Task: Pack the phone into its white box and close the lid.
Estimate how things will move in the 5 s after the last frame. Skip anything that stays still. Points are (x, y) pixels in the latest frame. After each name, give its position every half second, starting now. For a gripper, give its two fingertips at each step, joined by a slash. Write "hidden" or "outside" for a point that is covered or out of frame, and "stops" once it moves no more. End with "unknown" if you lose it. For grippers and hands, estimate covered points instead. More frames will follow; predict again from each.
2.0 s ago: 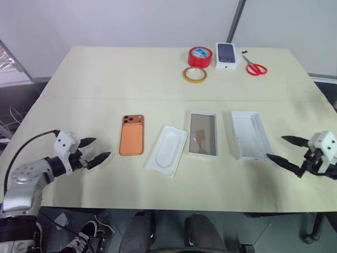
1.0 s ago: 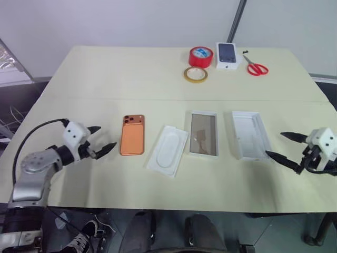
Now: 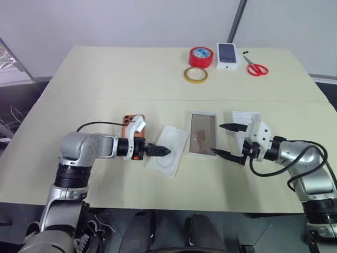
white moulded insert tray: (167, 151) (179, 152) (169, 139) (170, 119) (176, 123) (183, 133) (184, 137) (182, 137) (179, 136) (175, 136) (175, 136)
white box base with brown interior: (203, 134) (208, 136) (204, 135) (205, 135) (193, 136) (185, 138) (181, 139) (179, 138) (178, 138) (175, 138) (175, 138)
left gripper: (167, 151)/(171, 151) (170, 151)/(171, 151) (159, 140)/(161, 140) (160, 121)/(161, 121) (166, 122)/(167, 122) (173, 129)/(175, 129) (164, 124)/(169, 126) (143, 115)/(153, 121) (135, 119)/(146, 126) (126, 127)/(135, 131) (119, 137)/(123, 136)
right gripper: (219, 125)/(211, 149) (220, 124)/(211, 147) (205, 141)/(202, 166) (203, 153)/(201, 157) (202, 151)/(200, 161) (207, 148)/(205, 165) (201, 140)/(199, 153) (185, 137)/(184, 138) (171, 141)/(171, 143) (167, 138)/(167, 140) (144, 134)/(144, 135)

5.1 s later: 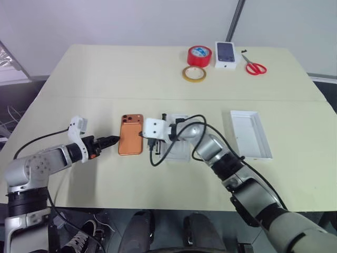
orange phone: (131, 134) (132, 134) (133, 133) (131, 133) (130, 133) (134, 130) (139, 127) (142, 122) (147, 115) (158, 118) (167, 122)
white moulded insert tray: (175, 136) (176, 136) (175, 137) (174, 137) (173, 137) (174, 137) (173, 137) (169, 133) (167, 120) stops
white box base with brown interior: (175, 138) (176, 138) (175, 138) (174, 138) (173, 138) (174, 138) (173, 138) (170, 134) (167, 121) stops
left gripper: (118, 140)/(121, 137) (125, 138)/(129, 135) (135, 138)/(139, 134) (138, 139)/(142, 137) (135, 140)/(138, 138) (137, 140)/(140, 139) (143, 138)/(145, 137) (146, 133)/(148, 132) (151, 126)/(153, 125) (160, 127)/(163, 125) (164, 125)/(170, 121)
right gripper: (139, 133)/(139, 134) (143, 135)/(143, 136) (144, 134)/(144, 136) (144, 134)/(144, 136) (144, 134)/(144, 136) (154, 141)/(155, 147) (174, 156)/(175, 168) (172, 155)/(172, 157) (168, 137)/(167, 141) (183, 124)/(178, 136) (194, 114)/(186, 130)

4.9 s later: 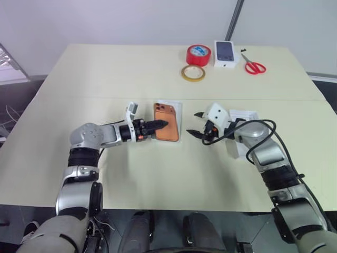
orange phone: (166, 122) (167, 122) (167, 123) (167, 124) (166, 118) (164, 117) (163, 117) (163, 118) (164, 118) (165, 119) (179, 127)
white moulded insert tray: (167, 120) (168, 120) (168, 120) (167, 120) (167, 120) (167, 120) (164, 120) (163, 120) (164, 120) (165, 120) (179, 127)
white box base with brown interior: (167, 121) (168, 121) (168, 121) (167, 121) (167, 121) (167, 121) (164, 121) (163, 121) (164, 121) (165, 121) (179, 128)
left gripper: (164, 126)/(169, 123) (165, 119)/(173, 112) (165, 119)/(174, 112) (170, 124)/(173, 122) (167, 120)/(170, 119) (165, 120)/(168, 119) (163, 118)/(168, 117) (162, 117)/(168, 115) (152, 116)/(156, 115) (143, 115)/(144, 115) (165, 127)/(166, 128)
right gripper: (194, 114)/(186, 130) (194, 113)/(185, 129) (191, 113)/(183, 129) (191, 114)/(184, 130) (191, 114)/(183, 130) (189, 115)/(182, 131) (188, 116)/(180, 131) (186, 116)/(179, 132) (185, 119)/(181, 128) (184, 122)/(183, 125) (194, 129)/(193, 130)

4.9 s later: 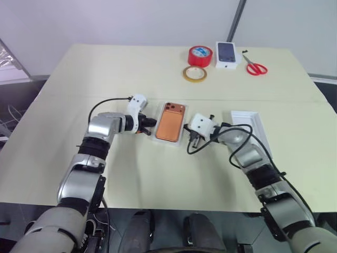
orange phone: (170, 122) (216, 144) (216, 149) (216, 150) (216, 150) (216, 150) (213, 149) (213, 149) (212, 148) hidden hidden
white moulded insert tray: (170, 122) (216, 145) (216, 149) (216, 150) (216, 151) (216, 151) (213, 149) (213, 149) (212, 149) hidden hidden
white box base with brown interior: (170, 123) (216, 145) (217, 150) (216, 151) (217, 151) (217, 151) (213, 150) (213, 150) (212, 149) (213, 150) (215, 150)
white box lid with orange phone picture: (251, 135) (260, 139) (259, 139) (259, 139) (260, 139) (259, 139) (251, 135) (219, 95) (193, 125) (196, 139) (206, 144)
left gripper: (156, 121)/(157, 122) (201, 148)/(202, 149) (200, 148)/(201, 149) (195, 138)/(197, 139) (171, 126)/(176, 143) (162, 129)/(166, 152) (160, 127)/(166, 149) (160, 123)/(168, 145) (164, 120)/(173, 140) (180, 126)/(187, 140) (199, 134)/(202, 140)
right gripper: (184, 125)/(183, 127) (231, 142)/(231, 144) (232, 150)/(232, 152) (234, 145)/(231, 149) (244, 142)/(235, 149) (243, 139)/(237, 152) (243, 145)/(240, 149) (213, 110)/(211, 109) (194, 140)/(191, 139) (204, 147)/(202, 146) (221, 144)/(219, 143)

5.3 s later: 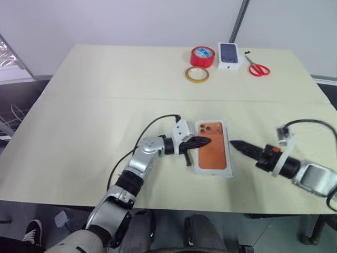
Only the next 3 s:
white box lid with orange phone picture: (212, 148) (214, 149) (217, 149) (220, 149) (220, 149) (221, 149) (218, 151)
left gripper: (211, 139)/(212, 140) (197, 142)/(198, 143) (195, 145)/(196, 146) (202, 145)/(203, 147) (202, 144)/(203, 145) (209, 124)/(210, 126) (208, 132)/(210, 136)
right gripper: (232, 143)/(230, 141) (237, 133)/(235, 133) (235, 139)/(234, 140) (237, 144)/(236, 146) (237, 145)/(236, 147) (235, 128)/(234, 129) (227, 145)/(226, 146)

